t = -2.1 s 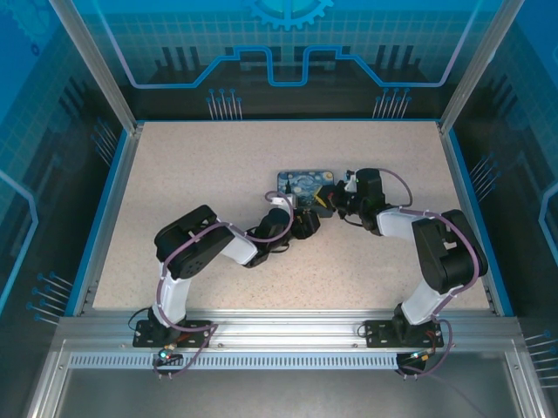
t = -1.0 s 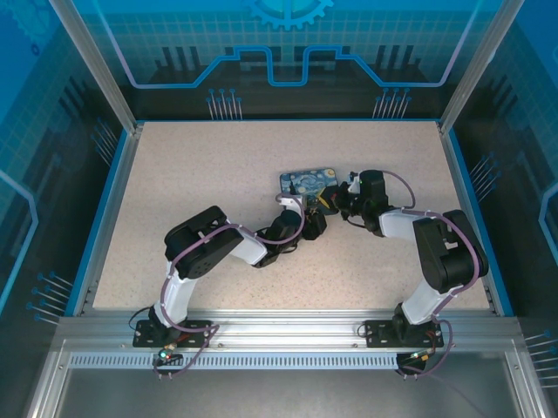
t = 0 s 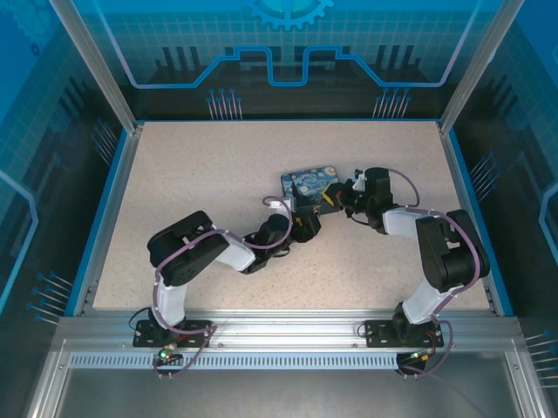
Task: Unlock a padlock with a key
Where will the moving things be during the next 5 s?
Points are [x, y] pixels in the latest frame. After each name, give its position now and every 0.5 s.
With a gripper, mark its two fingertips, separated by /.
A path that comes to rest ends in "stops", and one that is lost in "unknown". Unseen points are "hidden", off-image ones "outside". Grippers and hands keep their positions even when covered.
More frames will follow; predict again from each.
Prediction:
robot's left gripper: [303, 215]/[317, 214] [295, 217]/[312, 217] [306, 210]/[324, 214] [306, 209]/[324, 213] [302, 205]/[321, 209] [313, 204]/[332, 209] [314, 201]/[331, 200] [308, 200]/[324, 197] [307, 198]/[322, 193] [301, 198]/[321, 197] [303, 198]/[323, 199]
robot's right gripper: [323, 189]/[323, 189] [334, 172]/[334, 172] stops

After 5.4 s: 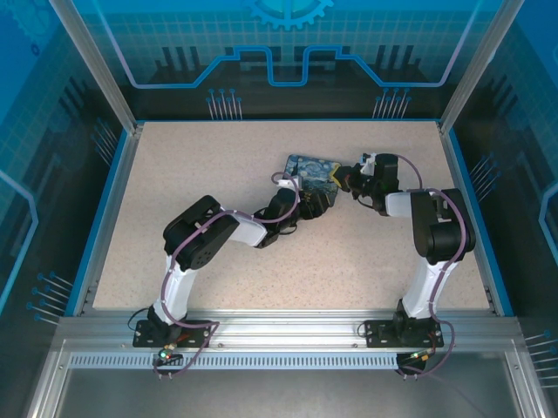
blue painted tin box: [310, 181] [310, 181] [310, 181] [310, 181] [310, 180] [310, 180] [310, 180] [310, 180] [306, 187] [302, 195] [303, 197]
robot's left gripper: [307, 196]/[325, 194] [309, 197]/[325, 192] [309, 197]/[321, 192] [310, 197]/[320, 192] [307, 200]/[315, 196] [307, 201]/[315, 197] [308, 201]/[315, 198] [309, 201]/[313, 200] [309, 201]/[310, 200] [295, 214]/[297, 213] [294, 222]/[295, 221]
robot's right gripper: [331, 172]/[331, 172] [331, 172]/[331, 172] [331, 172]/[331, 172] [331, 171]/[331, 172] [331, 171]/[331, 172] [331, 171]/[331, 171] [331, 171]/[331, 171] [331, 171]/[331, 171] [331, 172]/[331, 172] [337, 172]/[337, 173] [333, 218]/[333, 219]

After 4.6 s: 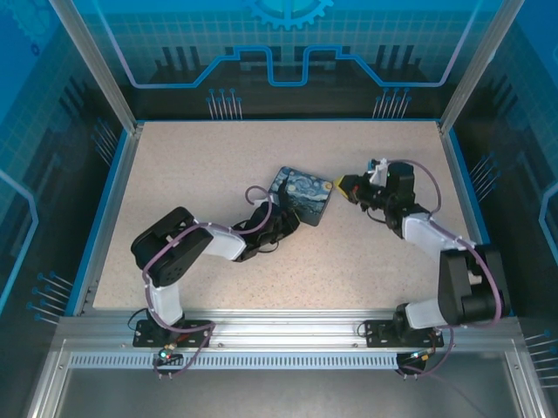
robot's left gripper: [293, 216]/[295, 215] [296, 221]/[298, 220] [305, 212]/[306, 211] stops
robot's right gripper: [336, 180]/[336, 180] [334, 222]/[334, 222] [332, 223]/[332, 224] [328, 221]/[329, 222] [326, 219]/[326, 219] [322, 218]/[322, 218] stops

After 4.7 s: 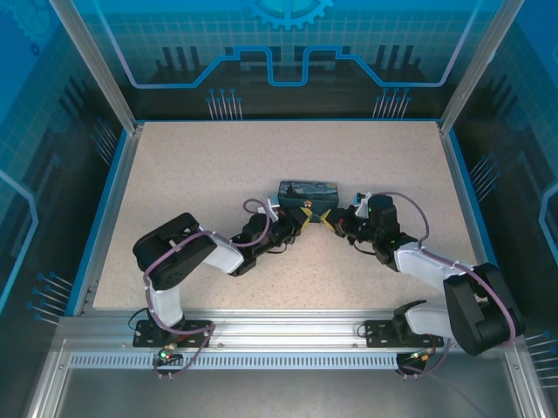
robot's right gripper: [323, 214]/[323, 214] [323, 215]/[323, 216] [323, 214]/[323, 215] [322, 213]/[322, 213] [321, 211]/[321, 212] [321, 210]/[322, 211] [319, 211]/[319, 211] [320, 204]/[320, 204] [312, 205]/[312, 205] [319, 205]/[319, 205] [327, 210]/[328, 210]

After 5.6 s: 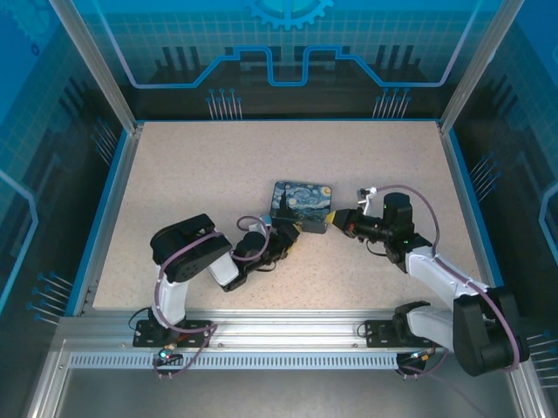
small silver key: hidden hidden [312, 207] [310, 206] [309, 206] [307, 205] [304, 202] [300, 198] [299, 192] stops
robot's left gripper: [294, 234]/[299, 226] [281, 246]/[288, 237] [286, 195]/[301, 191] [296, 200]/[306, 198] [306, 195]/[313, 191] [309, 194]/[313, 192] [307, 196]/[308, 196] [295, 187]/[296, 187] [294, 185]/[294, 185] stops
robot's right gripper: [328, 215]/[328, 215] [324, 215]/[324, 215] [320, 209]/[320, 210] [316, 201]/[316, 201] [313, 202]/[314, 202] [313, 203]/[313, 203] [315, 195]/[321, 205] [328, 194]/[340, 211] [312, 189]/[315, 196] [302, 191]/[304, 195] [299, 191]/[300, 193]

